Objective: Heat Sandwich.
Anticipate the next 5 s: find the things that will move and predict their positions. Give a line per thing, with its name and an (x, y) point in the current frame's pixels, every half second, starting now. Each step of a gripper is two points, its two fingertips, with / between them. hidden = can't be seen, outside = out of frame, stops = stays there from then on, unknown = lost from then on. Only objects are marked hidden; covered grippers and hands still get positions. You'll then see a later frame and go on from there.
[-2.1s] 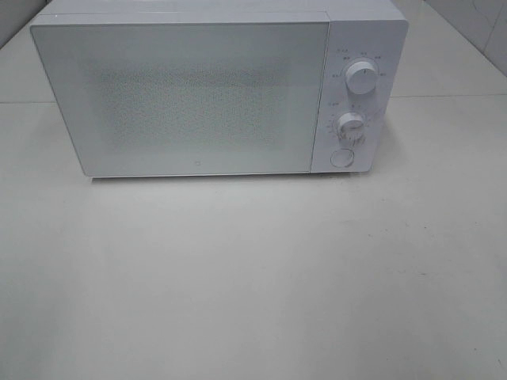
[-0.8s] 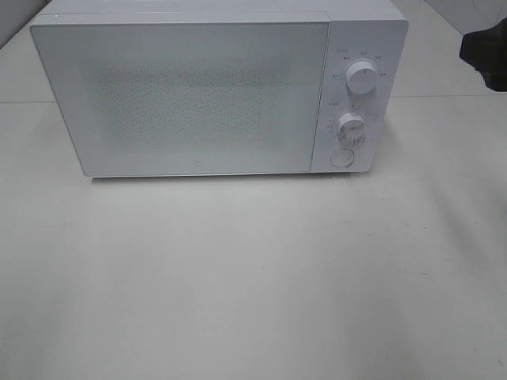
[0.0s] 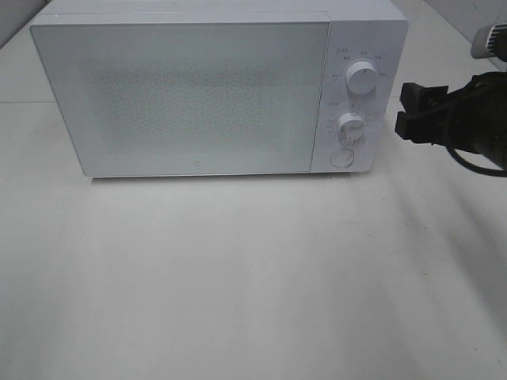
black robot gripper: (403, 93)/(410, 89) (379, 123)/(385, 120) (354, 153)/(361, 151) (346, 159)/(353, 158) (356, 149)/(361, 150) (365, 150)/(367, 154) (367, 163)/(367, 168) (366, 177)/(367, 182) (350, 171)/(351, 176) (330, 161)/(331, 165) (340, 155)/(340, 160)

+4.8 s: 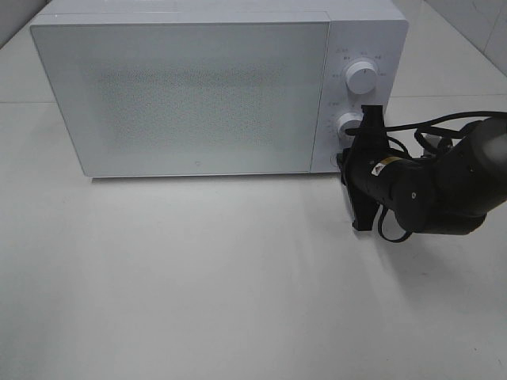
white microwave door: (190, 98) (190, 98) (173, 121) (146, 160) (128, 172) (120, 177) stops
black robot gripper: (340, 156)/(340, 161) (339, 154)/(339, 159) (337, 154)/(337, 159) (336, 155)/(336, 160) (336, 155)/(336, 160) (338, 157)/(338, 162) (341, 161)/(342, 165) (345, 166)/(347, 171) (363, 201)/(368, 207) (376, 214)/(383, 221) (383, 227)/(392, 233)

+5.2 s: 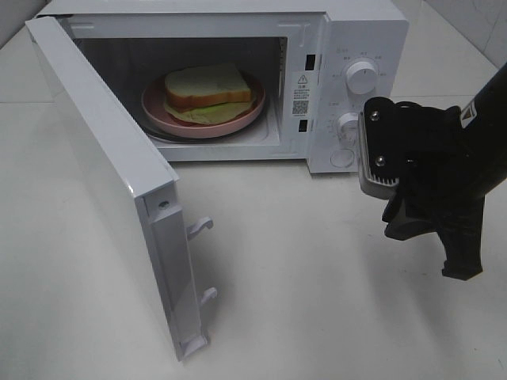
black robot gripper: (386, 232)/(395, 238) (393, 248)/(405, 253) (371, 226)/(382, 231) (323, 189)/(335, 185) (277, 169)/(289, 156) (244, 162)/(259, 143) (223, 157)/(237, 132) (210, 151)/(221, 123) (212, 145)/(219, 125) (214, 139)/(218, 126) (220, 136)/(223, 127)

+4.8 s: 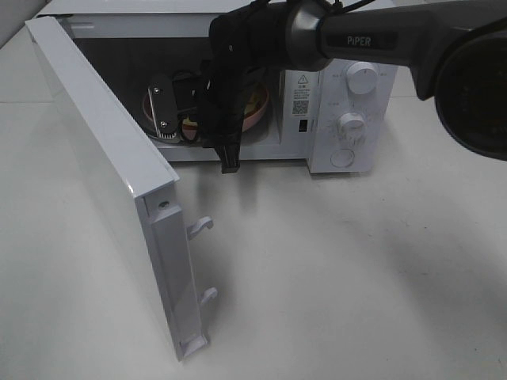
pink plate: (206, 102) (207, 111) (207, 121) (215, 132) (242, 147) (268, 163) (300, 179) (343, 197) (418, 190) (488, 162) (505, 161)
sandwich: (212, 92) (210, 101) (208, 110) (213, 120) (238, 134) (263, 148) (297, 162) (348, 178) (423, 173) (494, 151) (505, 148)
black robot gripper: (216, 134)/(219, 125) (229, 140)/(231, 132) (241, 147)/(244, 139) (259, 157)/(262, 149) (293, 178)/(295, 169) (326, 198)/(328, 189) (363, 218)/(366, 207) (408, 247)/(411, 235) (490, 232)/(492, 223) (505, 205)/(505, 197) (505, 197)/(505, 189)

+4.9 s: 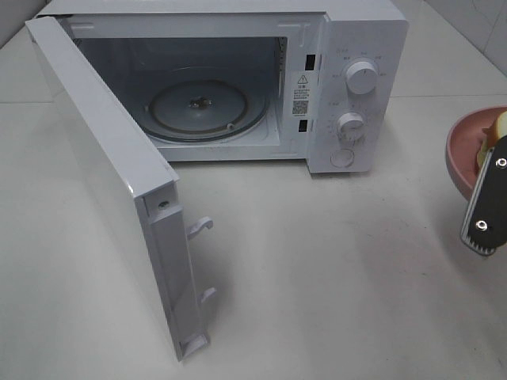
pink plate: (505, 161) (505, 162) hidden hidden hidden hidden hidden hidden (505, 222) stops
black robot gripper: (505, 195)/(505, 187) (503, 202)/(505, 194) (503, 211)/(505, 203) (502, 220)/(505, 213) (502, 231)/(505, 225) (501, 243)/(505, 237) (497, 245)/(505, 238) (489, 244)/(505, 236) (482, 243)/(505, 234) (486, 242)/(505, 233) outside

